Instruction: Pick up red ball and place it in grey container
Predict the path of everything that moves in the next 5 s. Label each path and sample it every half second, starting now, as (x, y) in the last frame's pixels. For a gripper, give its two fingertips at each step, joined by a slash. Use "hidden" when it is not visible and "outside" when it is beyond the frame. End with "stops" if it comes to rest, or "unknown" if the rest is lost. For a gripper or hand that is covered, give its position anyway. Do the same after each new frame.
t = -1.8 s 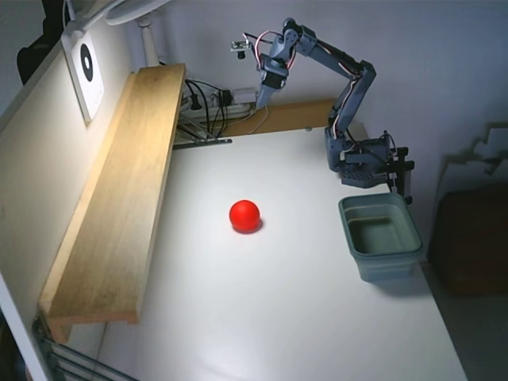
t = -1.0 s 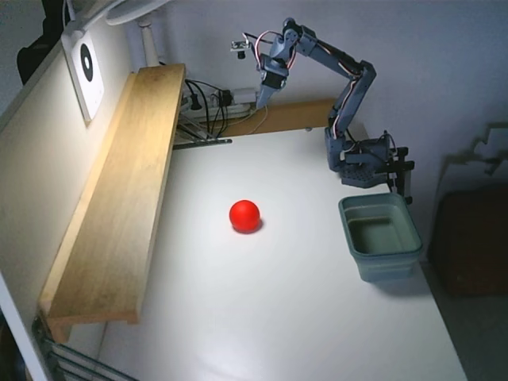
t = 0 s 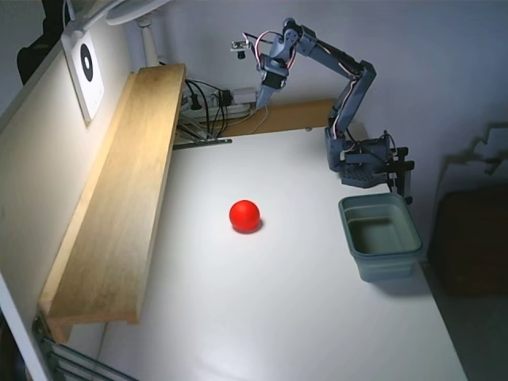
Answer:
gripper: (258, 110)/(258, 110) (258, 110)/(258, 110) (259, 109)/(257, 124) (261, 120)/(270, 135) (265, 125)/(280, 140) (260, 133)/(274, 148) (242, 144)/(255, 159) (225, 154)/(238, 170) (226, 160)/(238, 176) (228, 170)/(240, 187) (229, 179)/(241, 197)

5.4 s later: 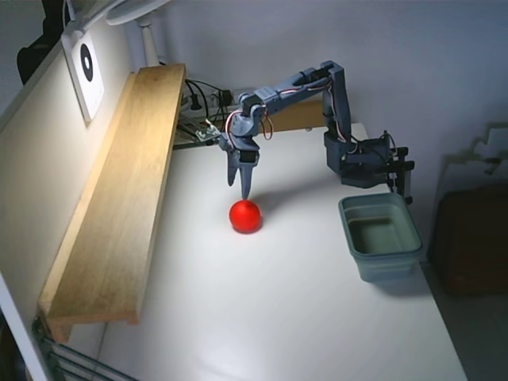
red ball: (245, 216) (245, 216) (245, 216) (245, 216) (245, 216) (245, 216) (245, 216) (244, 215) (242, 210) (241, 204) (234, 177)
gripper: (231, 187)/(243, 204) (234, 192)/(249, 209) (239, 201)/(254, 218) (239, 208)/(255, 226) (239, 208)/(255, 226) (238, 208)/(254, 226) (240, 212)/(255, 230) (241, 215)/(252, 228) (241, 216)/(251, 227) (240, 205)/(250, 216) (232, 175)/(242, 186)

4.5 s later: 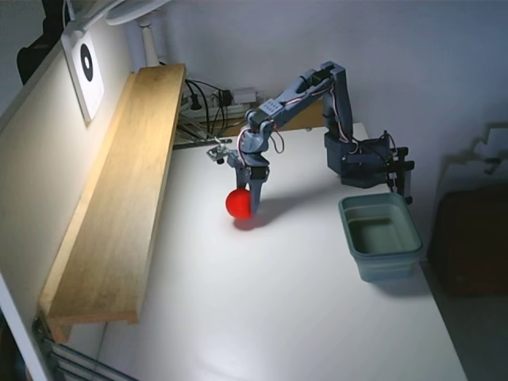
red ball: (241, 204) (234, 177) (231, 158) (252, 164) (292, 183) (335, 204) (378, 225) (386, 237) (385, 242) stops
gripper: (240, 205)/(250, 216) (232, 175)/(242, 186) (230, 158)/(241, 168) (242, 166)/(257, 175) (294, 185)/(321, 191) (360, 191)/(390, 190) (361, 189)/(405, 187) (360, 188)/(405, 187) (334, 187)/(373, 189) (289, 171)/(314, 176) (259, 146)/(268, 151)

